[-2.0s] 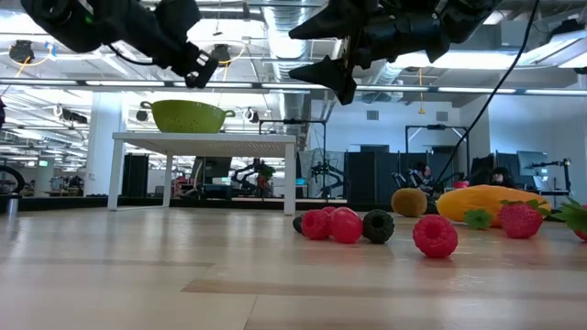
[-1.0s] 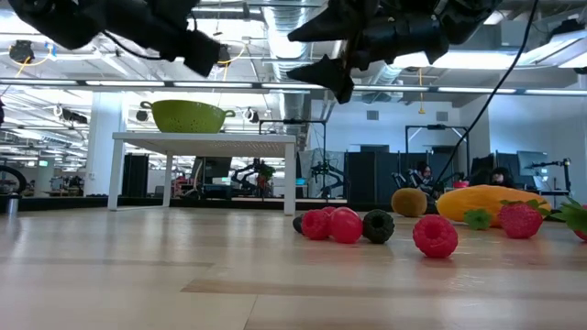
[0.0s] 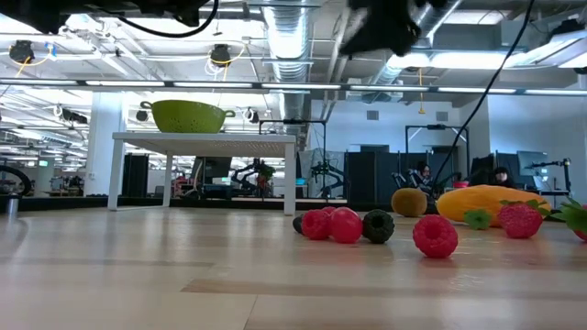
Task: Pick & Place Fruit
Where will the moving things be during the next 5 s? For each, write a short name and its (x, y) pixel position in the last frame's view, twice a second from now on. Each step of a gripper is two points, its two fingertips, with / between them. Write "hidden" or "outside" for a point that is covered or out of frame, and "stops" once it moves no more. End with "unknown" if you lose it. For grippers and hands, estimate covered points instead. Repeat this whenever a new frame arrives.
red raspberry: (435, 236) (435, 236) (435, 236) (435, 236) (437, 236) (438, 236) (427, 223) (408, 201) (364, 142) (305, 59) hidden
robot's left gripper: outside outside outside outside outside outside outside outside outside (236, 51)/(232, 70) outside/(247, 22)
robot's right gripper: (348, 17)/(341, 59) (402, 144)/(390, 169) (403, 255)/(401, 253) (436, 263)/(431, 257) (467, 271)/(457, 263) (445, 266)/(443, 261) (427, 262)/(429, 259) (421, 252)/(422, 251) (358, 127)/(357, 135) (289, 47)/(292, 61) (253, 19)/(257, 33)

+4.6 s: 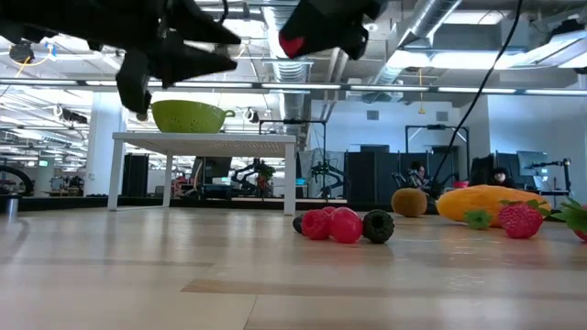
red raspberry: (293, 42) hidden hidden (260, 0) hidden hidden hidden hidden hidden hidden hidden
robot's left gripper: (240, 40)/(236, 62) outside/(248, 23) outside/(248, 26) outside/(258, 7) outside/(262, 5) outside outside (223, 30)/(229, 36) (198, 56)/(205, 61) (199, 69)/(207, 73) (206, 60)/(218, 67)
robot's right gripper: (284, 41)/(287, 55) (251, 20)/(255, 34) outside/(258, 11) outside/(252, 8) outside/(251, 8) outside/(251, 9) outside/(263, 17) (283, 38)/(290, 62) (282, 45)/(290, 66) (282, 45)/(289, 66) (283, 30)/(287, 52)

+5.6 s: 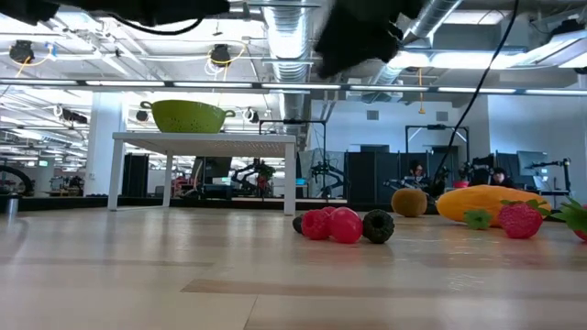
blackberry: (378, 226) (378, 226) (378, 226) (378, 226) (371, 193) (364, 159) (343, 123) (273, 56) (240, 20) hidden hidden
robot's left gripper: (229, 6)/(229, 6) outside outside outside outside outside (223, 22)/(215, 42) (227, 11)/(224, 36) (227, 4)/(224, 29) (245, 5)/(243, 30) (247, 12)/(246, 27)
robot's right gripper: (320, 59)/(323, 81) (373, 184)/(374, 186) (370, 204)/(373, 203) (370, 245)/(372, 240) (371, 248)/(371, 245) (396, 202)/(392, 202) (347, 128)/(344, 133) (263, 60)/(265, 69) (230, 15)/(235, 26) (221, 18)/(226, 28) (222, 22)/(227, 32)

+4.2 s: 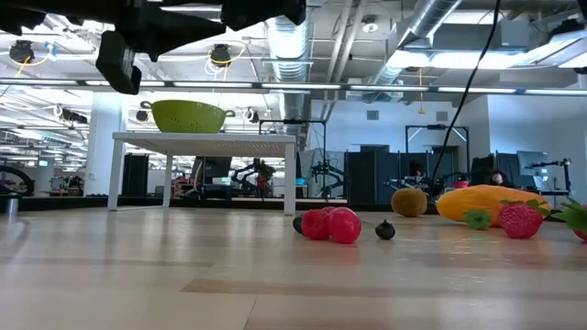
robot's left gripper: outside/(227, 26) (247, 7)/(246, 32) (247, 12)/(246, 26) (246, 12)/(246, 26) (217, 28)/(221, 36) (208, 73)/(213, 77) (205, 67)/(217, 75) (221, 32)/(230, 37) (224, 52)/(215, 43) (247, 138)/(239, 136) (263, 122)/(257, 118)
robot's right gripper: (229, 21)/(233, 31) (222, 22)/(227, 32) (222, 22)/(227, 32) (253, 44)/(263, 65) (324, 88)/(331, 95) (325, 89)/(330, 95) (337, 89)/(340, 94) (366, 61)/(366, 68) (383, 98)/(384, 93) (365, 116)/(366, 112) (387, 57)/(388, 61)

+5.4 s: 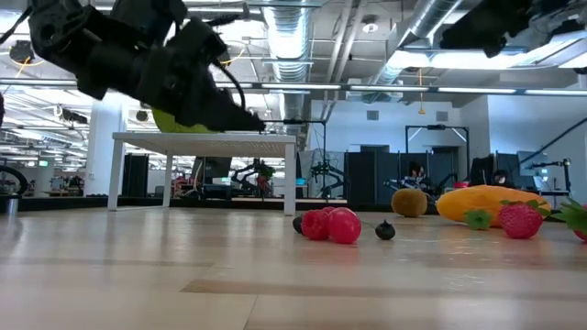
robot's left gripper: (265, 128)/(259, 125) (292, 181)/(288, 183) (296, 216)/(293, 220) (311, 224)/(309, 227) (310, 226)/(308, 228) (313, 199)/(312, 200) (258, 37)/(262, 37) (201, 74)/(205, 75) (202, 84)/(206, 86) (199, 83)/(209, 86) (250, 72)/(249, 65)
robot's right gripper: (442, 38)/(440, 46) (458, 18)/(455, 28) stops

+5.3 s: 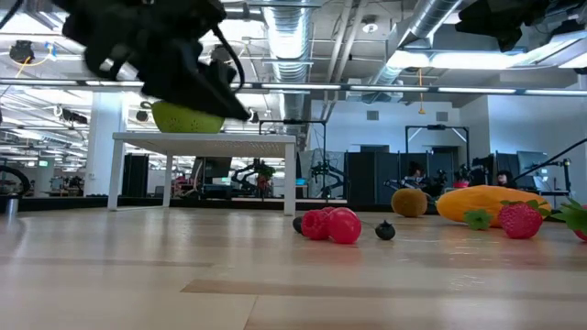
robot's left gripper: (246, 120)/(233, 118) (277, 193)/(267, 199) (287, 212)/(281, 218) (300, 225)/(295, 231) (308, 218)/(305, 222) (311, 238)/(309, 242) (311, 240)/(309, 242) (309, 207)/(307, 208) (257, 57)/(260, 57) (192, 81)/(196, 83) (188, 84)/(197, 87)

